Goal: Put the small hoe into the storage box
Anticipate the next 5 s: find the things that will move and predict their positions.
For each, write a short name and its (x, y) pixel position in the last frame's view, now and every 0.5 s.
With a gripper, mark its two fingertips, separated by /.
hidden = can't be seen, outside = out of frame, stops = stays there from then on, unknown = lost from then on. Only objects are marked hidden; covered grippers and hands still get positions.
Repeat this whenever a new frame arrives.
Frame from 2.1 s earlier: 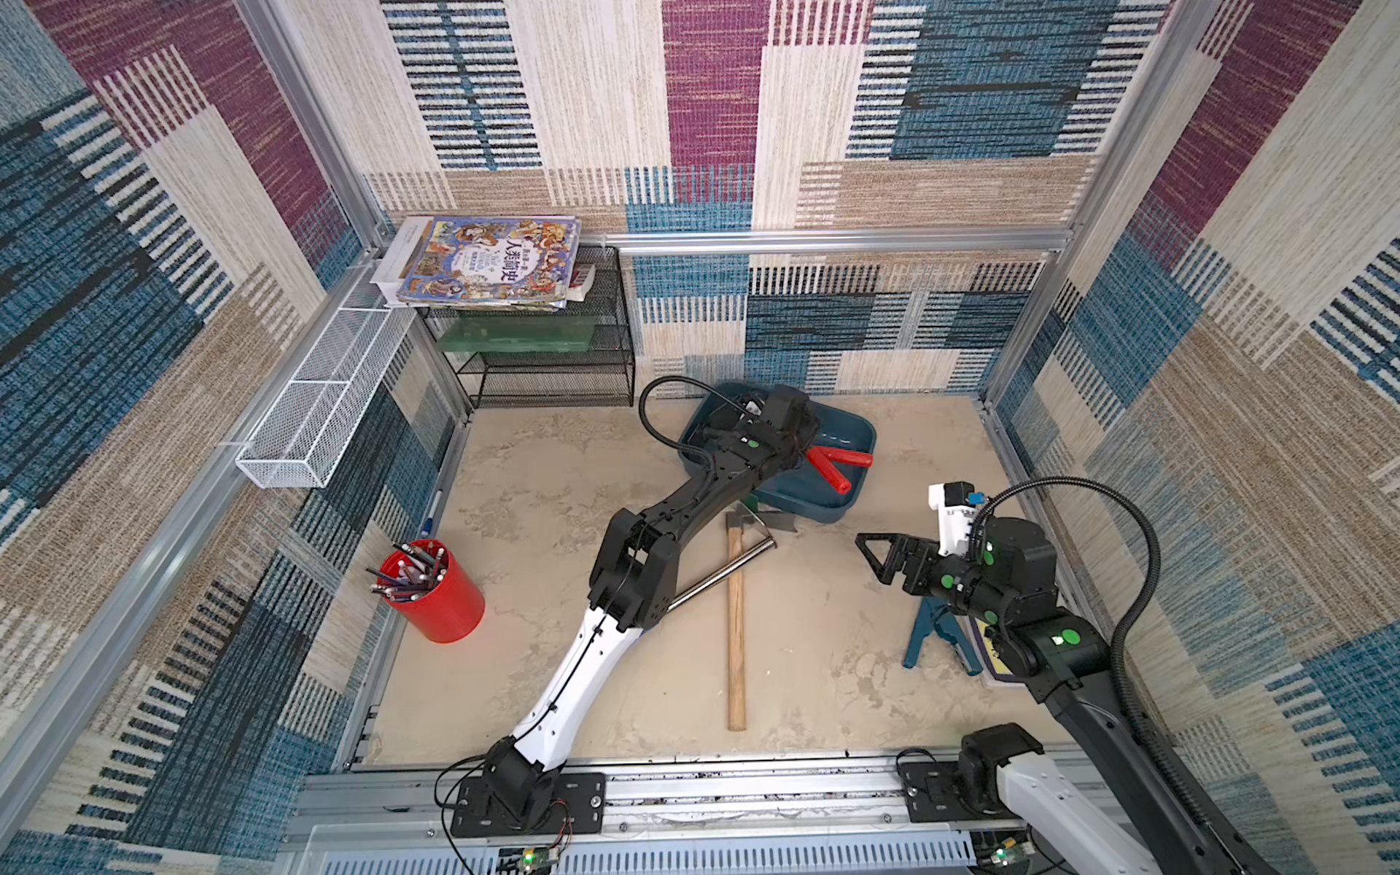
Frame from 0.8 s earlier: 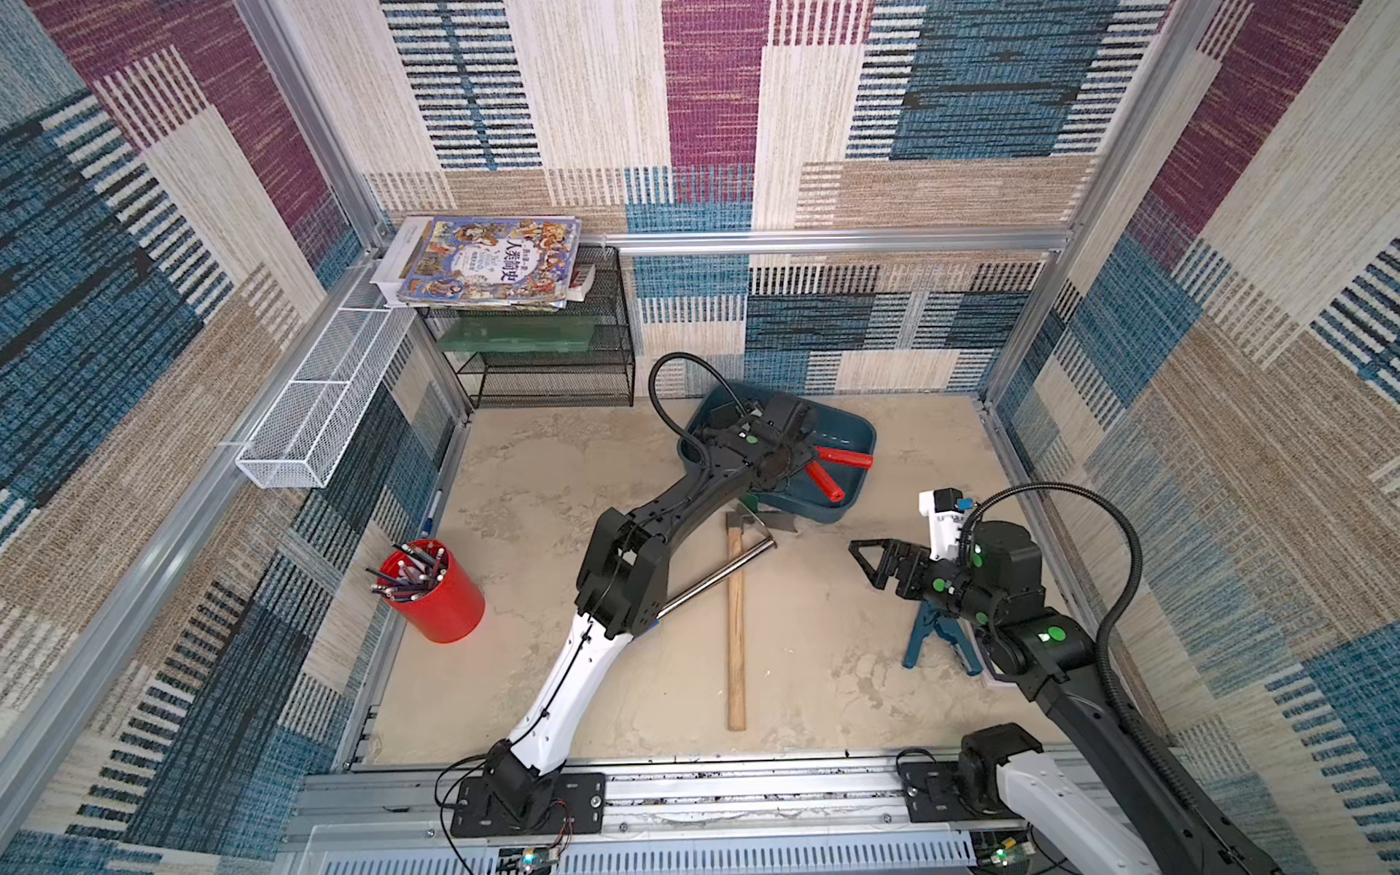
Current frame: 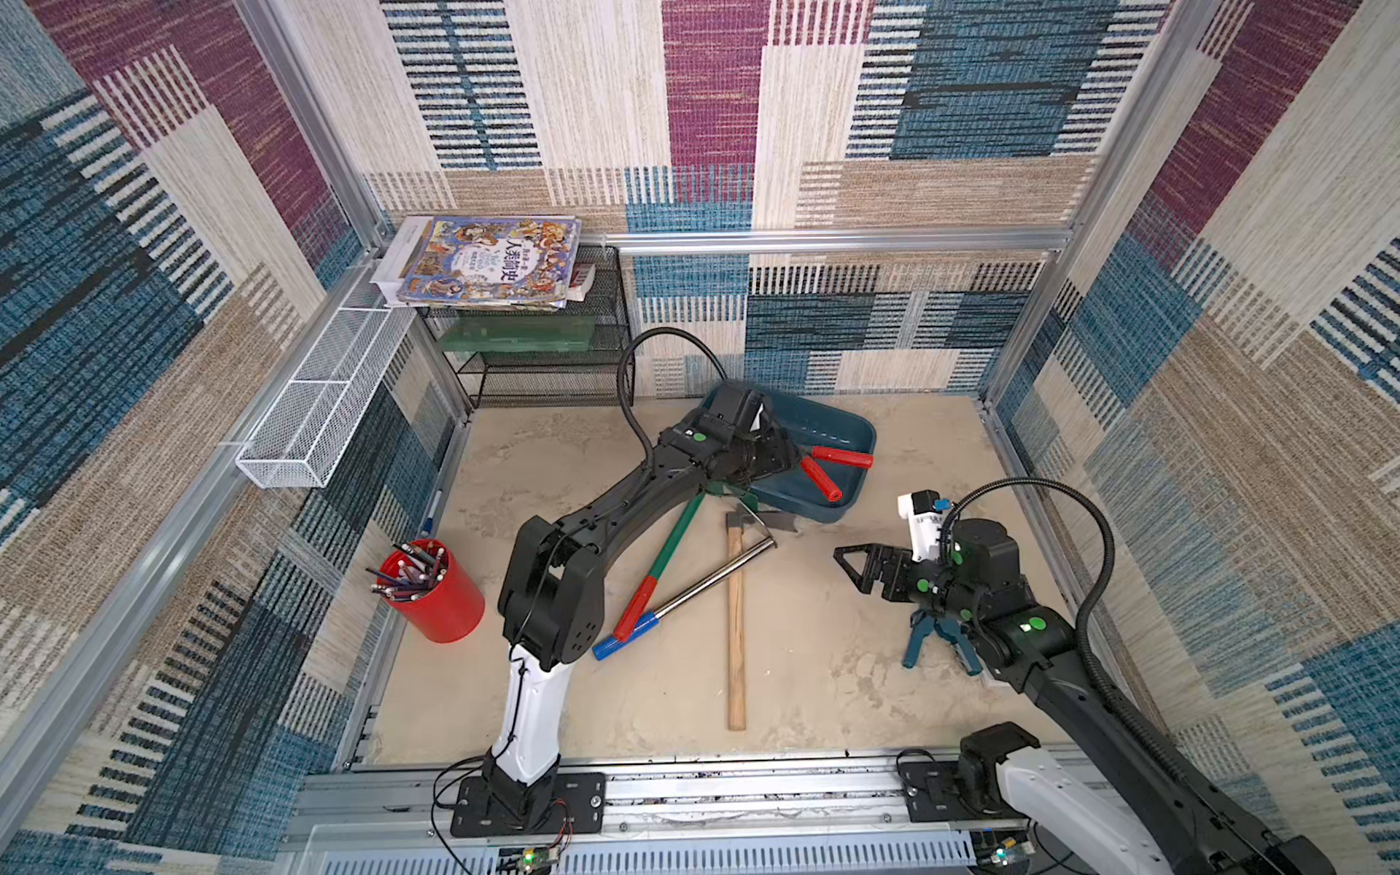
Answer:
robot's left gripper: (770, 468)/(801, 457) (752, 499)/(785, 500) (713, 537)/(747, 548) (686, 570)/(718, 587) (681, 583)/(709, 601) (682, 588)/(708, 605) stops
robot's right gripper: (835, 553)/(872, 557) (825, 548)/(861, 553) (817, 554)/(853, 556) (812, 557)/(847, 559) stops

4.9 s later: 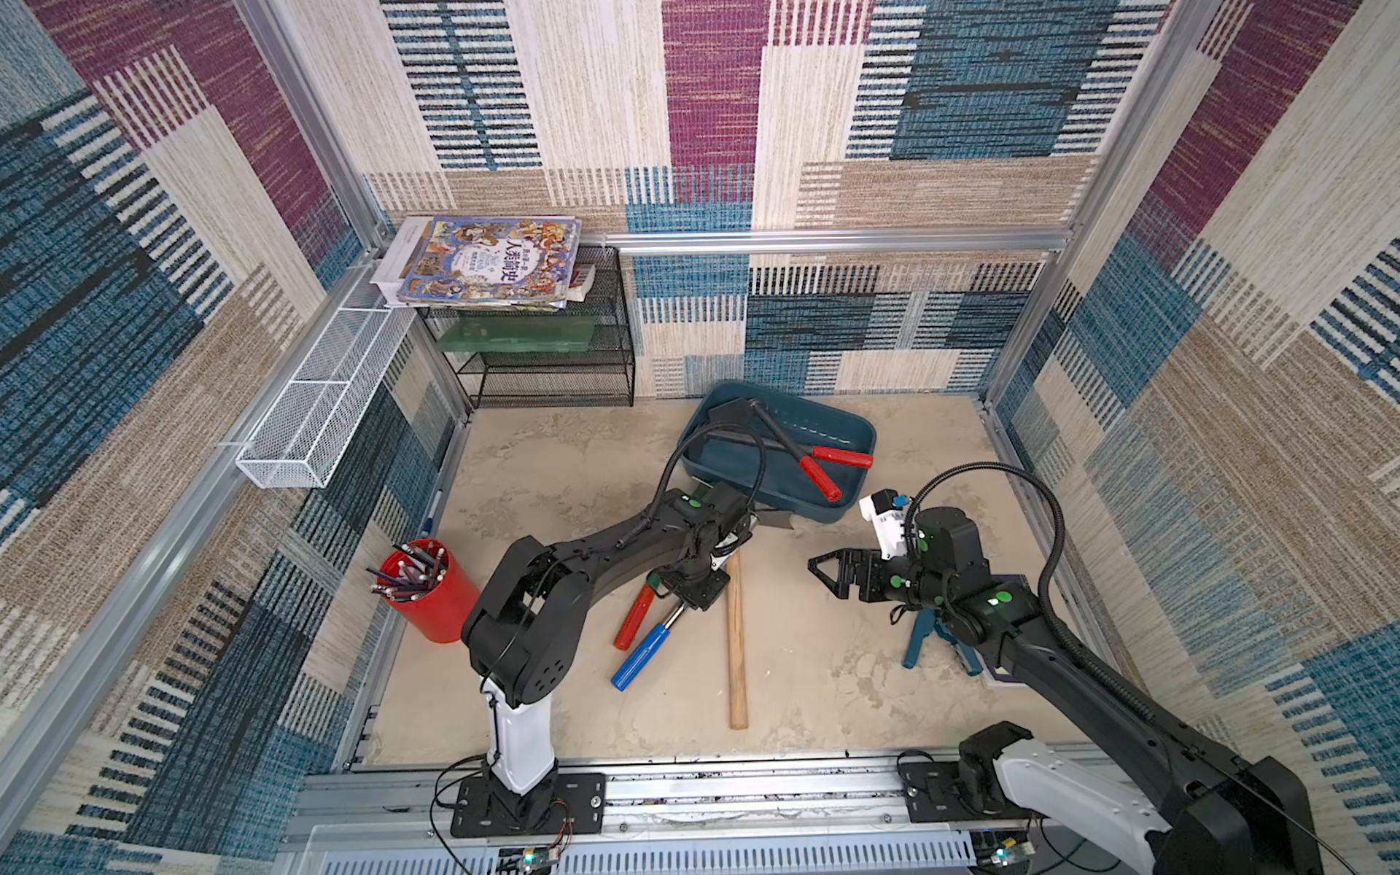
blue-handled steel hoe: (685, 604) (691, 595) (711, 582) (736, 566) (761, 546) (780, 520) (791, 499) (801, 481) (809, 467) (808, 453) (813, 439)
robot's left gripper: (690, 596)/(699, 603) (696, 590)/(706, 597) (718, 580)/(729, 586) (745, 566)/(756, 570) (770, 546)/(781, 548) (790, 518)/(800, 519) (804, 495)/(815, 494) (811, 470)/(821, 467) (813, 459)/(822, 455) (809, 450)/(816, 444) (817, 435)/(822, 428)
robot's right gripper: (809, 564)/(845, 564) (806, 567)/(843, 566) (806, 564)/(842, 563) (802, 565)/(837, 560) (800, 571)/(834, 561) (804, 571)/(837, 559) (810, 566)/(846, 556) (827, 556)/(868, 549) stops

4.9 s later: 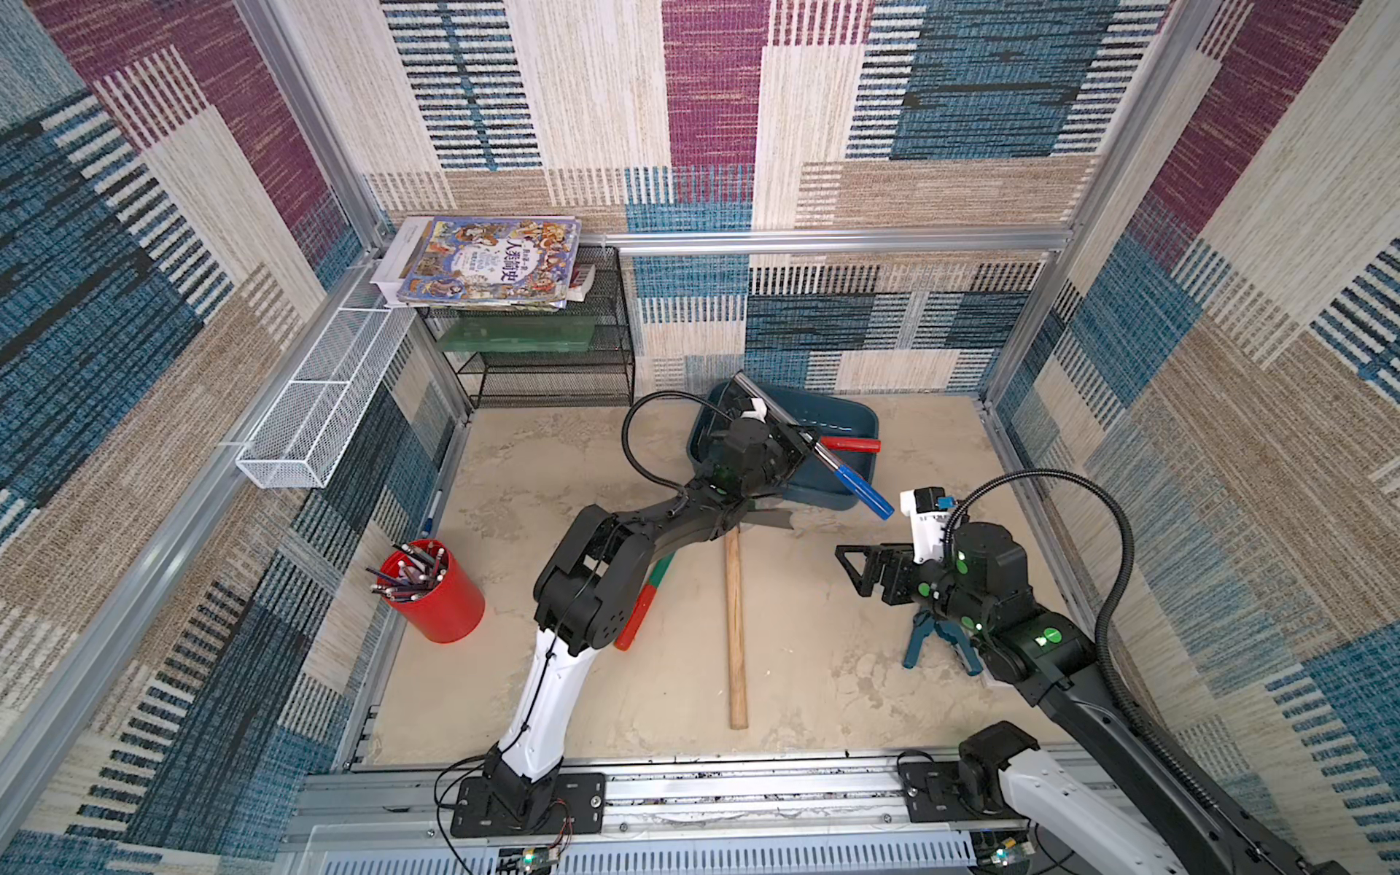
robot's left gripper: (815, 436)/(820, 429) (823, 418)/(827, 410) (821, 409)/(824, 401) (807, 407)/(808, 399) (792, 421)/(793, 413) (787, 428)/(788, 420) (781, 440)/(782, 431) (781, 439)/(783, 430) (783, 436)/(784, 426) (779, 449)/(780, 434) (779, 453)/(781, 434)

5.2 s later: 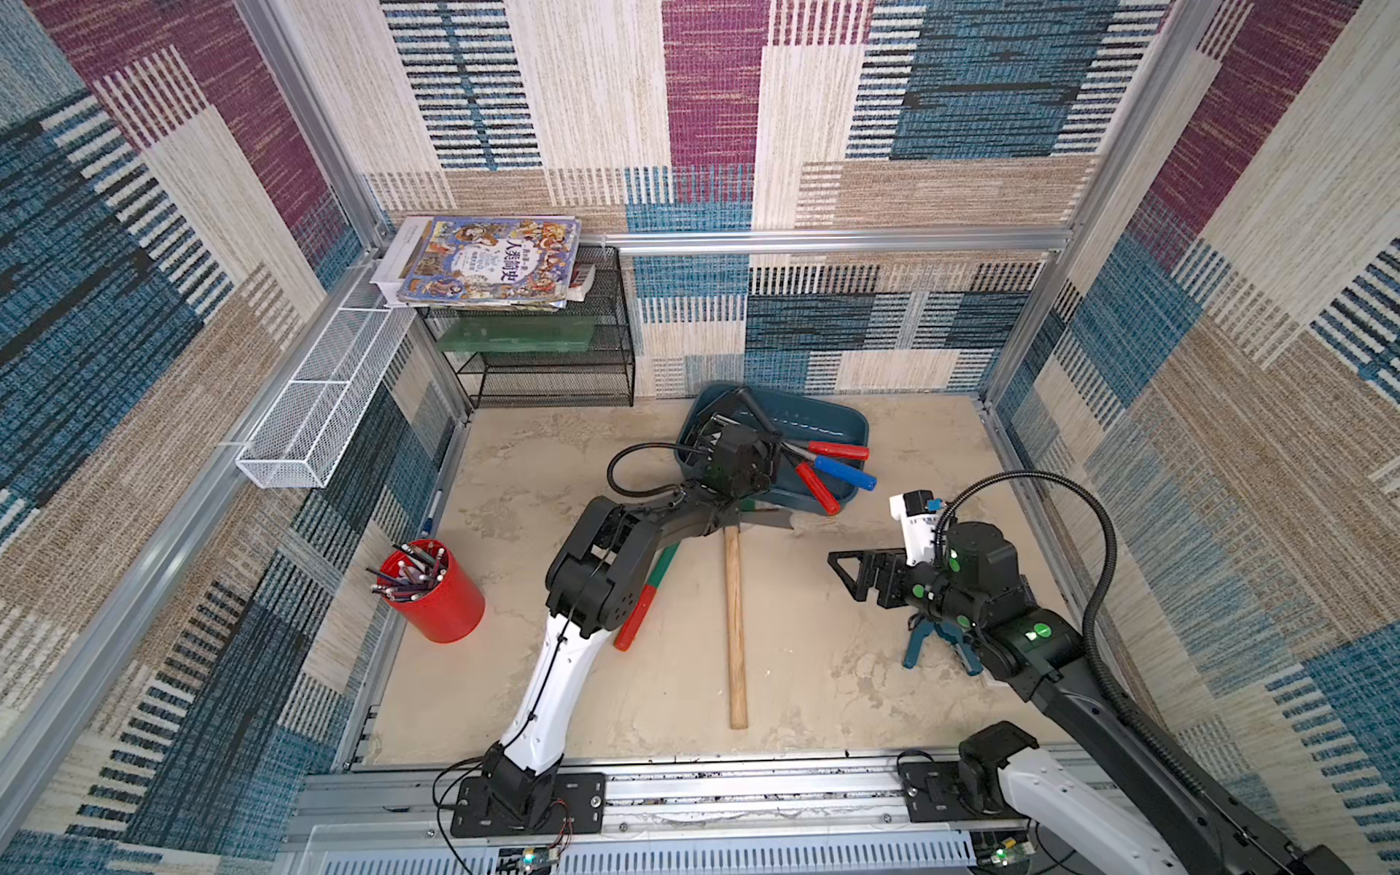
robot's left gripper: (779, 453)/(781, 433) (778, 458)/(780, 436) (773, 462)/(778, 441) (773, 467)/(784, 447) (767, 483)/(784, 469) (755, 503)/(776, 496) (746, 540)/(769, 539) (742, 557)/(765, 558) (729, 558)/(754, 562) (725, 563)/(752, 567) (723, 568)/(750, 573)
robot's right gripper: (830, 557)/(869, 554) (829, 557)/(868, 555) (826, 561)/(864, 558) (821, 561)/(857, 558) (810, 564)/(845, 558) (801, 570)/(834, 560) (792, 582)/(823, 567) stops

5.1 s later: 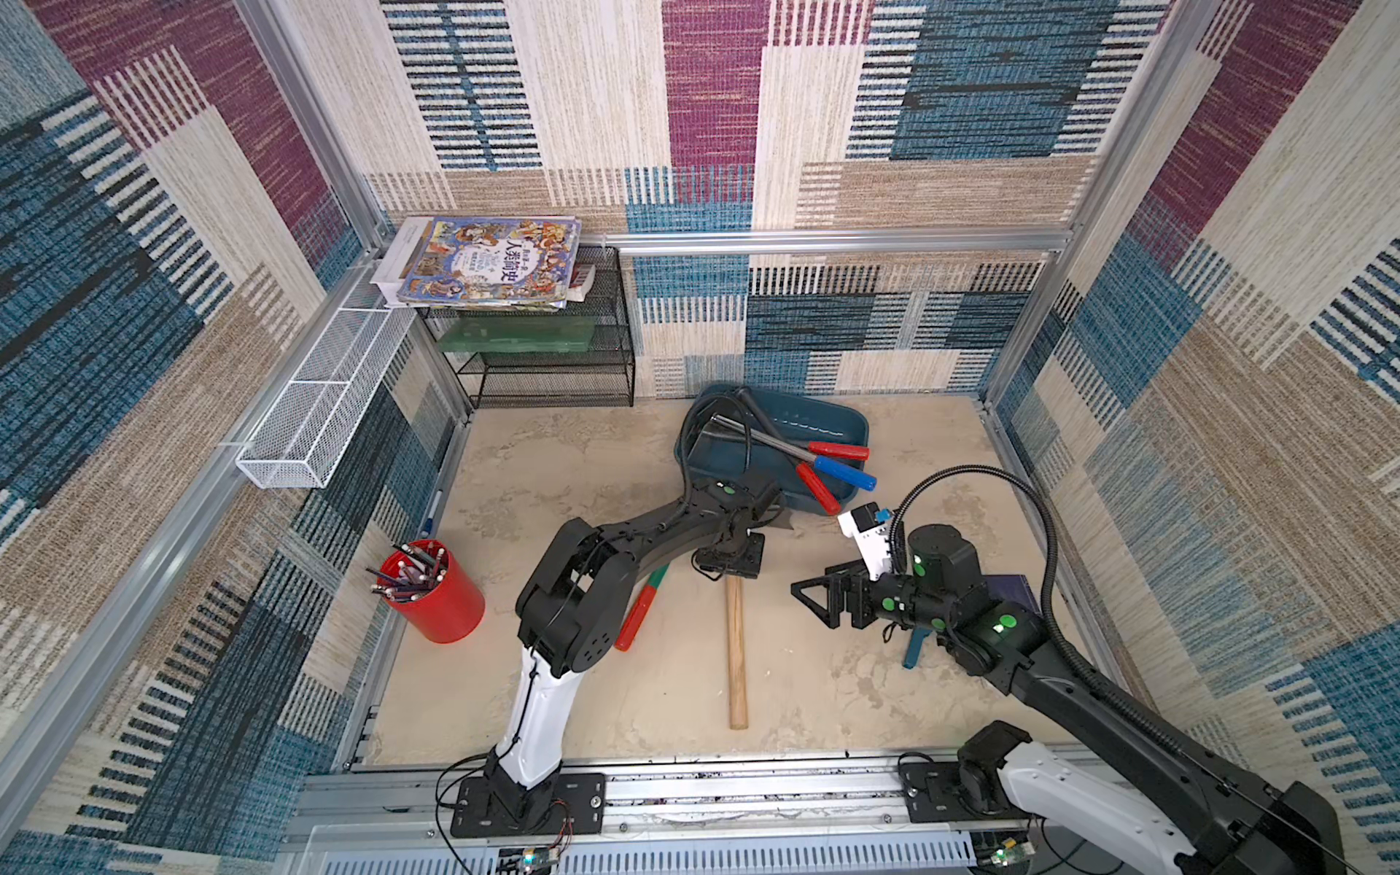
wooden-handled hoe: (737, 615) (737, 615) (734, 614) (730, 613) (729, 611) (731, 608) (736, 603) (752, 582) (769, 554) (789, 526) (798, 493)
robot's left gripper: (722, 567)/(749, 571) (726, 567)/(750, 570) (725, 570)/(746, 573) (728, 570)/(741, 572) (726, 571)/(740, 572) (729, 567)/(743, 569) (736, 555)/(750, 554) (747, 537)/(761, 535) (759, 514)/(771, 509) (772, 490)/(783, 483) (782, 470)/(791, 462)
robot's right gripper: (792, 589)/(825, 573) (792, 589)/(825, 573) (792, 588)/(825, 573) (792, 589)/(825, 573) (791, 589)/(824, 574) (787, 593)/(821, 579) (789, 592)/(823, 577) (793, 591)/(826, 575) (800, 579)/(836, 564) (810, 565)/(849, 555) (822, 555)/(861, 547)

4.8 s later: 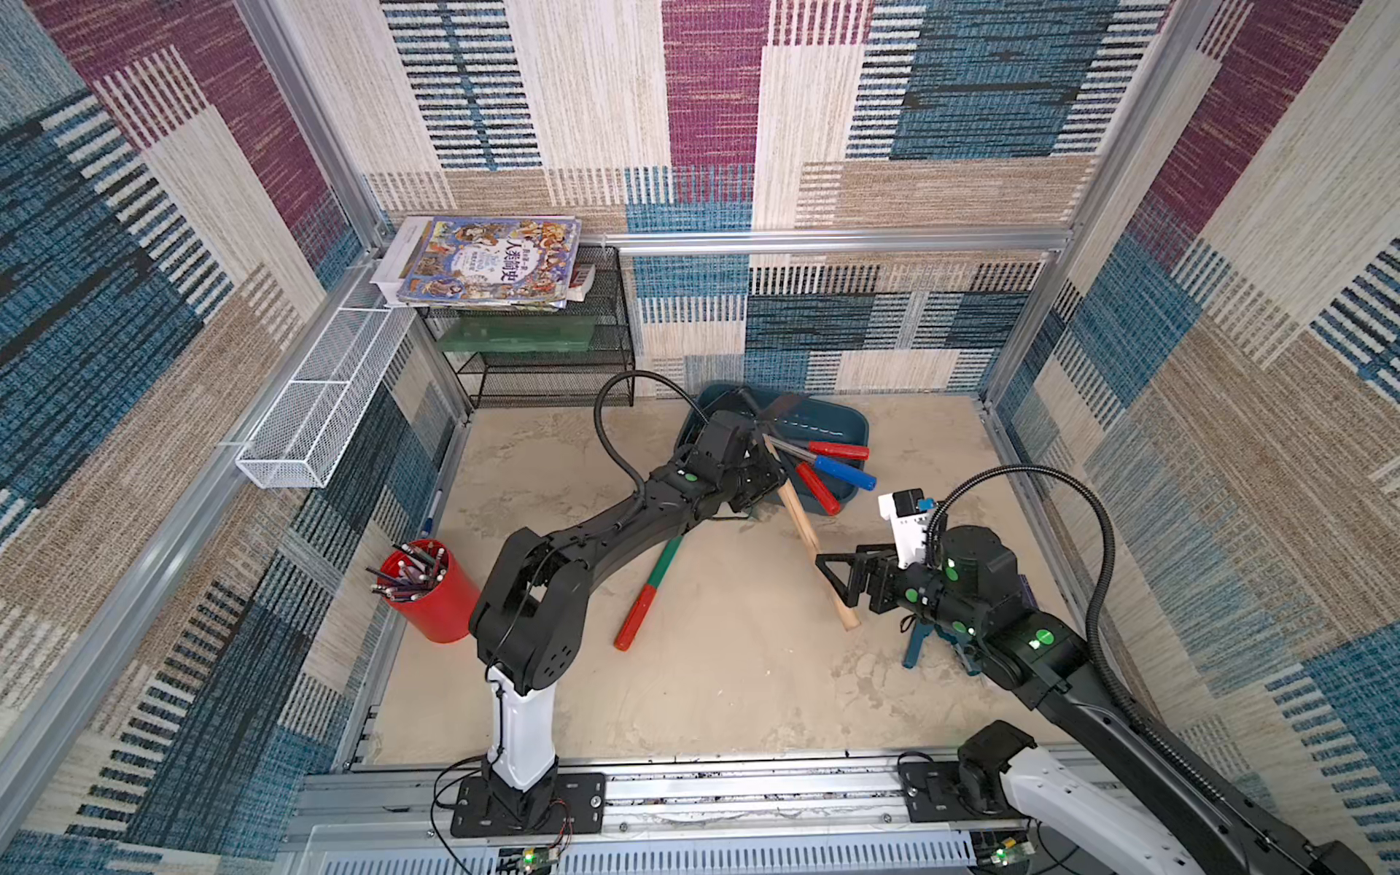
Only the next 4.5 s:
wooden-handled hoe: (801, 512) (794, 466) (801, 462) stops
robot's left gripper: (779, 479)/(789, 471) (785, 462)/(793, 453) (787, 446)/(792, 435) (787, 445)/(790, 434) (783, 446)/(785, 435) (781, 456)/(781, 444) stops

